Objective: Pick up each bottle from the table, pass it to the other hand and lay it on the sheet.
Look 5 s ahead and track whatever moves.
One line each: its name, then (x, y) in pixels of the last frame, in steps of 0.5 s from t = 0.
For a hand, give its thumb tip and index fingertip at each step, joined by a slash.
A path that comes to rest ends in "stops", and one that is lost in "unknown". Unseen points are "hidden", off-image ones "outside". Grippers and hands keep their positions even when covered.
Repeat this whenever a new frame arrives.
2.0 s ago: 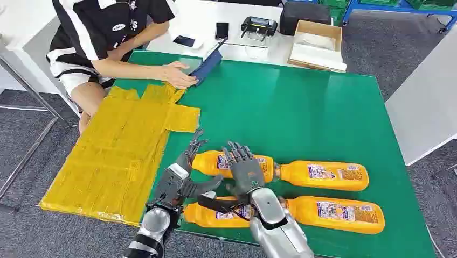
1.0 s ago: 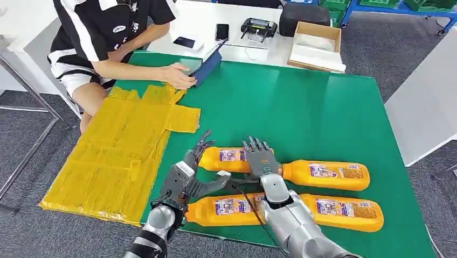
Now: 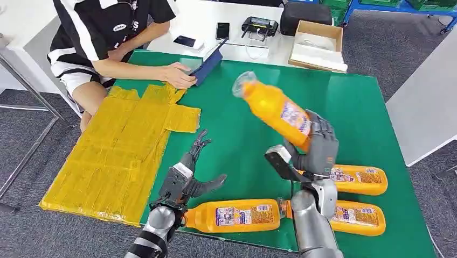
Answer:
orange detergent bottle: (277, 114) (276, 139) (258, 148) (220, 153) (212, 153) (204, 153) (186, 145) (166, 136) (154, 138) (160, 153) (168, 157)
left robot hand: (226, 176)/(211, 140) (228, 177)/(215, 137) (236, 180)/(228, 135) (239, 179)/(226, 133) (234, 178)/(223, 137) (229, 176)/(220, 142) (204, 166)/(199, 132) (175, 154)/(173, 118) (158, 153)/(160, 120) (164, 164)/(168, 135) (170, 167)/(176, 137)
right robot hand: (285, 141)/(307, 110) (268, 165)/(293, 140) (250, 175)/(273, 150) (232, 190)/(240, 148) (224, 191)/(231, 149) (216, 191)/(222, 149) (218, 189)/(233, 146) (223, 187)/(249, 141) (221, 191)/(250, 143) (214, 199)/(238, 149) (211, 202)/(232, 151)

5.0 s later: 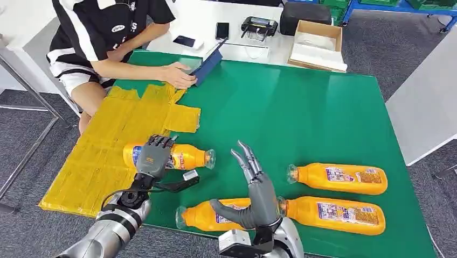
orange detergent bottle: (168, 157) (184, 142) (189, 130) (214, 97) (240, 63) (253, 51) stops
orange detergent bottle: (230, 215) (230, 215) (230, 215) (233, 213) (236, 212) (246, 205) (262, 191) (263, 190) (271, 183) (296, 158) (274, 160)
orange detergent bottle: (335, 215) (335, 215) (335, 215) (337, 214) (339, 212) (348, 212) (363, 213) (363, 213) (365, 214) stops
left robot hand: (170, 167)/(176, 137) (176, 161)/(181, 126) (191, 158)/(180, 120) (190, 153)/(172, 117) (188, 148)/(163, 115) (187, 150)/(161, 118) (186, 148)/(158, 117) (185, 148)/(157, 116) (192, 155)/(166, 121) (216, 178)/(201, 138) (222, 192)/(218, 152)
right robot hand: (211, 202)/(232, 151) (208, 207)/(218, 158) (211, 227)/(212, 180) (220, 228)/(219, 184) (228, 229)/(226, 187) (239, 222)/(239, 180) (251, 205)/(253, 175) (252, 202)/(253, 173) (260, 196)/(268, 168) (284, 176)/(314, 152) (265, 179)/(290, 151)
human hand on the left: (190, 69)/(196, 78) (189, 68)/(196, 78) (184, 67)/(190, 76) (210, 60)/(219, 67) (236, 53)/(248, 58) (246, 51)/(260, 56) (190, 70)/(195, 81) (186, 68)/(199, 78) (187, 69)/(199, 72) (184, 68)/(194, 66) (183, 68)/(191, 66)
human hand on the right: (112, 60)/(106, 62) (112, 60)/(106, 62) (112, 60)/(106, 62) (112, 64)/(105, 66) (111, 69)/(105, 70) (110, 71)/(104, 71) (114, 67)/(107, 68) stops

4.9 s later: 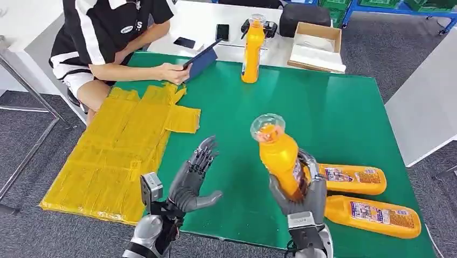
orange detergent bottle: (281, 158) (244, 165) (211, 171) (207, 172) (203, 165) (191, 137) (178, 132) (165, 145) (163, 137) (166, 130) (160, 139)
left robot hand: (221, 193)/(218, 153) (222, 190)/(220, 151) (222, 185)/(222, 151) (218, 183)/(219, 154) (212, 171)/(208, 144) (199, 149)/(193, 117) (190, 149)/(189, 118) (184, 164)/(192, 140) (179, 160)/(186, 132) (192, 151)/(187, 114) (193, 136)/(169, 99)
right robot hand: (271, 177)/(298, 150) (241, 188)/(259, 155) (215, 196)/(225, 159) (212, 196)/(221, 161) (217, 197)/(243, 150) (233, 191)/(268, 141) (240, 184)/(278, 134) (241, 177)/(276, 126) (236, 178)/(268, 128) (247, 180)/(267, 134) (280, 179)/(292, 138)
human hand on the left: (183, 68)/(191, 66) (183, 68)/(191, 66) (184, 68)/(191, 66) (184, 68)/(191, 66) (184, 68)/(190, 66) (184, 68)/(190, 66) (184, 68)/(190, 67) (184, 68)/(190, 67) (184, 68)/(190, 67) (184, 68)/(191, 67) (167, 95)/(165, 111)

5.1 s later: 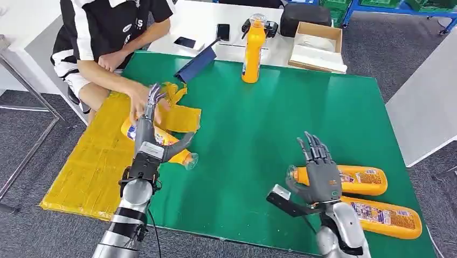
orange detergent bottle: (159, 142) (197, 85) (233, 62) stops
orange detergent bottle: (340, 178) (340, 178) (340, 178) (340, 178) (340, 178) (340, 178) (339, 176) (338, 170) (336, 164) (319, 150) (290, 136)
left robot hand: (193, 133)/(165, 96) (198, 144)/(173, 105) (202, 153)/(179, 117) (204, 155)/(182, 119) (206, 155)/(184, 119) (199, 158)/(176, 122) (198, 157)/(174, 123) (201, 156)/(178, 122) (204, 155)/(181, 121) (208, 159)/(186, 124) (214, 166)/(195, 128)
right robot hand: (288, 179)/(298, 138) (338, 183)/(349, 141) (363, 177)/(382, 136) (355, 171)/(368, 133) (331, 168)/(341, 130) (314, 163)/(328, 122) (312, 175)/(328, 138) (323, 177)/(338, 143) (334, 179)/(348, 148) (325, 169)/(338, 139) (295, 159)/(312, 126)
human hand on the left: (163, 101)/(159, 123) (187, 78)/(196, 100) (227, 64)/(242, 71) (204, 40)/(212, 46) (184, 81)/(189, 85) (186, 77)/(190, 82) stops

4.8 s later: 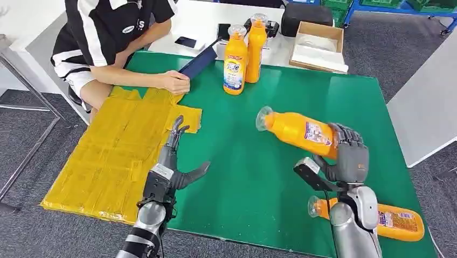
orange detergent bottle: (306, 134) (266, 138) (220, 145) (199, 148) (199, 149) (203, 150) (206, 152) (177, 147) (150, 146) (147, 144) (161, 136)
left robot hand: (209, 163)/(189, 127) (222, 171)/(205, 130) (226, 173)/(212, 131) (222, 171)/(210, 135) (222, 171)/(210, 139) (225, 172)/(214, 140) (227, 172)/(217, 142) (188, 159)/(191, 131) (162, 157)/(167, 129) (158, 159)/(162, 123) (164, 155)/(161, 117)
right robot hand: (314, 156)/(331, 124) (267, 162)/(285, 129) (226, 176)/(239, 142) (208, 183)/(219, 150) (207, 183)/(219, 150) (208, 186)/(222, 148) (210, 188)/(224, 147) (241, 177)/(272, 133) (263, 176)/(303, 131) (261, 182)/(285, 136) (274, 192)/(291, 148)

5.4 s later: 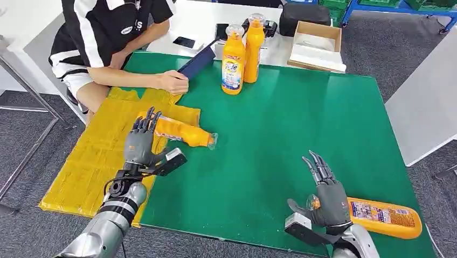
orange detergent bottle: (175, 130) (168, 146) (171, 140) (187, 88) (204, 35) (222, 41) (227, 47) (229, 43) stops
orange detergent bottle: (367, 216) (367, 216) (367, 216) (363, 213) (360, 210) (358, 210) (360, 206) (348, 170) (335, 144) (301, 148) (257, 151)
left robot hand: (170, 150)/(160, 112) (184, 148)/(166, 108) (203, 155)/(185, 115) (213, 159)/(195, 117) (223, 162)/(206, 119) (225, 162)/(207, 117) (226, 162)/(207, 117) (234, 173)/(219, 130) (241, 181)/(230, 140) (243, 179)/(231, 138) (241, 175)/(226, 135)
right robot hand: (289, 201)/(303, 158) (346, 241)/(356, 194) (403, 241)/(419, 202) (374, 234)/(384, 195) (344, 228)/(350, 188) (334, 226)/(334, 191) (335, 220)/(335, 187) (322, 173)/(336, 148) (314, 146)/(332, 120) (290, 158)/(297, 123) (248, 160)/(253, 128)
human hand on the left: (186, 77)/(189, 81) (186, 77)/(189, 81) (188, 78)/(191, 82) (200, 53)/(203, 60) (212, 28)/(216, 37) (219, 42)/(228, 49) (189, 77)/(194, 83) (177, 77)/(189, 82) (176, 72)/(191, 74) (176, 73)/(188, 72) (172, 73)/(184, 72)
human hand on the right: (114, 70)/(107, 71) (114, 70)/(108, 71) (114, 70)/(108, 71) (115, 75)/(108, 76) (116, 80)/(109, 80) (115, 82)/(108, 82) (115, 76)/(109, 77) (116, 72)/(109, 73) stops

